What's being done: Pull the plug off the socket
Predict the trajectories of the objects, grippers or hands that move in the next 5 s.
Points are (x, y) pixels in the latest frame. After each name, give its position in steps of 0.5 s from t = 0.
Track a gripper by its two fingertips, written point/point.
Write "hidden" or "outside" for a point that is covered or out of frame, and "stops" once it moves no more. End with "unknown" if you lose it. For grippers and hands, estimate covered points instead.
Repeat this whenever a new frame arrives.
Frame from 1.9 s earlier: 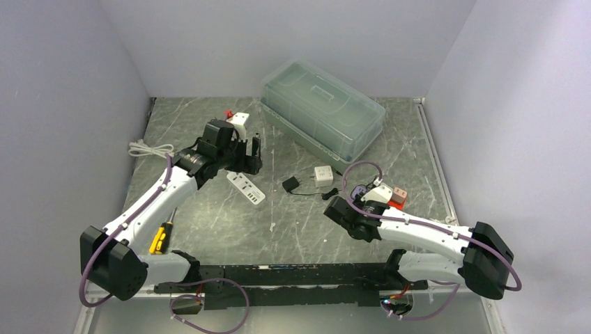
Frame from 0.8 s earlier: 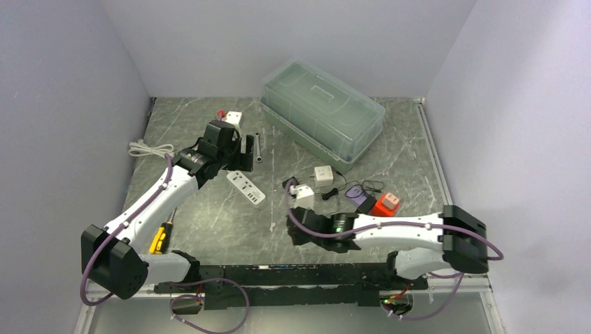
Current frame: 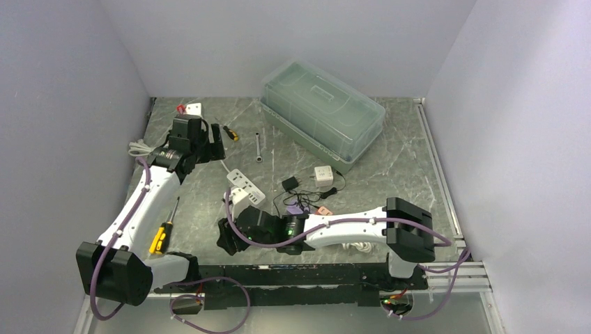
purple power strip: (308, 219) (308, 219) (308, 219) (308, 219) (308, 219) (305, 218) (286, 218) (265, 217) (260, 217) stops
red cube adapter: (320, 224) (320, 224) (320, 224) (320, 224) (320, 224) (318, 224) (301, 220) (280, 216) (275, 215) stops
small pink plug: (324, 212) hidden hidden hidden hidden hidden hidden hidden (276, 206) hidden hidden
black power adapter with thin cable: hidden (301, 223) (301, 223) (301, 222) (301, 222) (299, 222) (283, 223) (263, 222) (259, 221) stops
bundled white cord of the purple strip: (356, 241) (356, 241) (356, 241) (356, 241) (356, 241) (354, 240) (336, 234) (317, 225) stops
robot's left gripper: (194, 154)/(220, 150) (201, 156)/(229, 153) (211, 158)/(238, 157) (212, 158)/(240, 158) (213, 158)/(240, 159) (214, 159)/(241, 159) (215, 160)/(242, 160) (218, 162)/(245, 163) (234, 182)/(256, 183) (245, 205)/(260, 204) (250, 209)/(261, 207)
robot's right gripper: (218, 242)/(229, 233) (251, 211)/(277, 197) (313, 206)/(342, 205) (316, 211)/(341, 213) (315, 211)/(334, 214) (316, 212)/(329, 213) (295, 210)/(308, 207) (266, 206)/(282, 199) (270, 200)/(293, 193) (271, 207)/(293, 205) (265, 204)/(286, 202)

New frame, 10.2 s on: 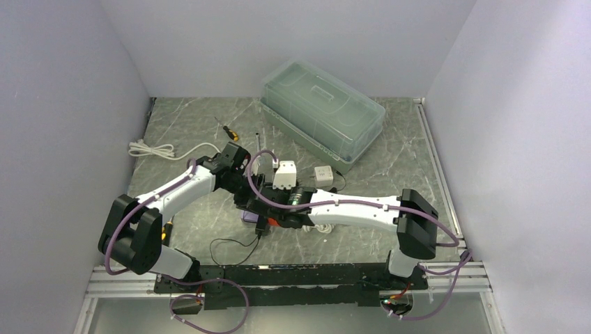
robot's left gripper: (260, 213)/(269, 212) (261, 213)/(270, 212) (261, 213)/(270, 212) (261, 213)/(271, 212) (262, 213)/(271, 212) (259, 212)/(271, 211) (240, 195)/(262, 196) (234, 191)/(256, 193) (243, 200)/(262, 201) (252, 209)/(266, 209) (253, 210)/(265, 210)
robot's right gripper: (272, 206)/(286, 205) (273, 206)/(287, 205) (274, 206)/(288, 205) (273, 206)/(287, 206) (274, 204)/(288, 204) (276, 198)/(290, 198) (316, 189)/(329, 191) (309, 192)/(323, 192) (303, 184)/(326, 183) (283, 202)/(307, 202) (268, 210)/(294, 211)

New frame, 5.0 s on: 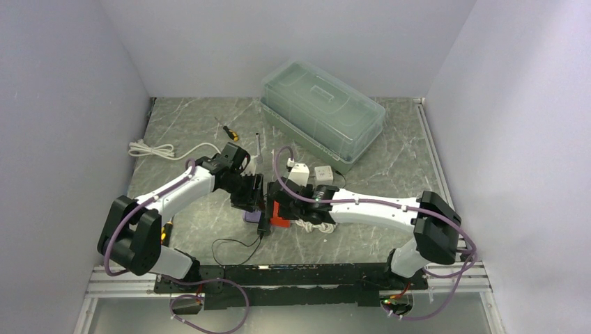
red cube adapter: (282, 215) (282, 215) (282, 215) (282, 216) (282, 216) (283, 216) (284, 217) (284, 217) (285, 216) (286, 214) (293, 205)
robot's left gripper: (254, 210)/(265, 210) (256, 212)/(266, 212) (259, 214)/(268, 214) (260, 215)/(269, 215) stops
robot's right gripper: (268, 210)/(293, 210) (270, 210)/(294, 211) (272, 210)/(292, 211) (274, 210)/(293, 212) (272, 211)/(291, 213) (271, 212)/(291, 212) (276, 212)/(295, 214) (274, 213)/(293, 213) (276, 211)/(295, 212) (275, 211)/(294, 211) (283, 201)/(302, 202)

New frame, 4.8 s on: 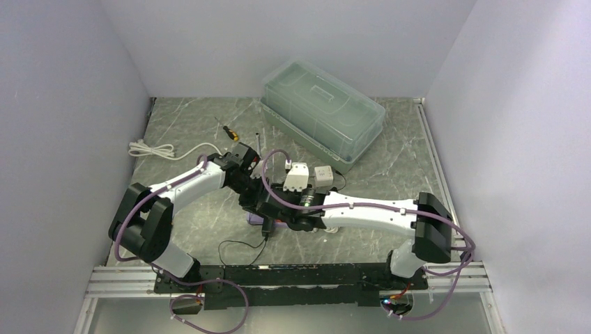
purple power strip: (272, 219) (272, 219) (272, 217) (272, 217) (272, 217) (272, 217) (272, 217) (268, 216) (270, 209) (274, 206) (274, 206)
red cube adapter: (286, 212) (305, 193) (308, 180) (306, 174) (297, 163) (294, 158) stops
small pink plug: hidden (307, 194) (307, 194) (307, 194) (307, 194) (307, 194) (307, 194) (307, 194) (308, 185) (307, 179) hidden
black power adapter with thin cable: (269, 224) (269, 223) (269, 222) (269, 221) (269, 221) (269, 221) (269, 221) (267, 220) (271, 214) (276, 210) (276, 210)
bundled white cord of the purple strip: (324, 223) (324, 223) (324, 223) (324, 223) (324, 223) (324, 223) (324, 224) (319, 216) (317, 199) (320, 192) hidden
robot's left gripper: (265, 216)/(270, 216) (261, 215)/(273, 216) (257, 194)/(277, 198) (250, 185)/(271, 189) (250, 187)/(272, 190) (243, 182)/(265, 183) (246, 187)/(267, 188) (245, 189)/(267, 190) (247, 190)/(268, 190) (245, 189)/(266, 188) (244, 197)/(262, 195)
robot's right gripper: (277, 207)/(297, 207) (300, 183)/(319, 185) (299, 174)/(316, 172) (297, 168)/(314, 166) (294, 165)/(318, 162) (316, 191)/(339, 192) (324, 217)/(343, 221) (324, 212)/(338, 216) (323, 184)/(335, 187) (320, 174)/(340, 177) (282, 193)/(303, 189)

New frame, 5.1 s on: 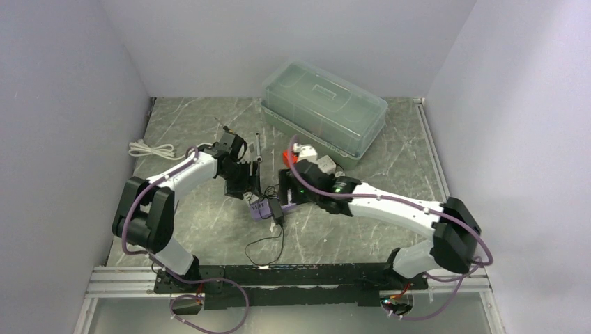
black power adapter with thin cable: (276, 210) (276, 211) (276, 211) (276, 211) (279, 211) (280, 212) (281, 213) (282, 213) (282, 213) (281, 213) (292, 193)
robot's left gripper: (244, 198)/(261, 196) (245, 207)/(260, 205) (249, 211)/(262, 209) (250, 211)/(261, 210) (253, 210)/(263, 210) stops
robot's right gripper: (279, 194)/(300, 190) (264, 207)/(282, 201) (267, 207)/(281, 203) (270, 208)/(279, 205) (276, 206)/(284, 204) stops

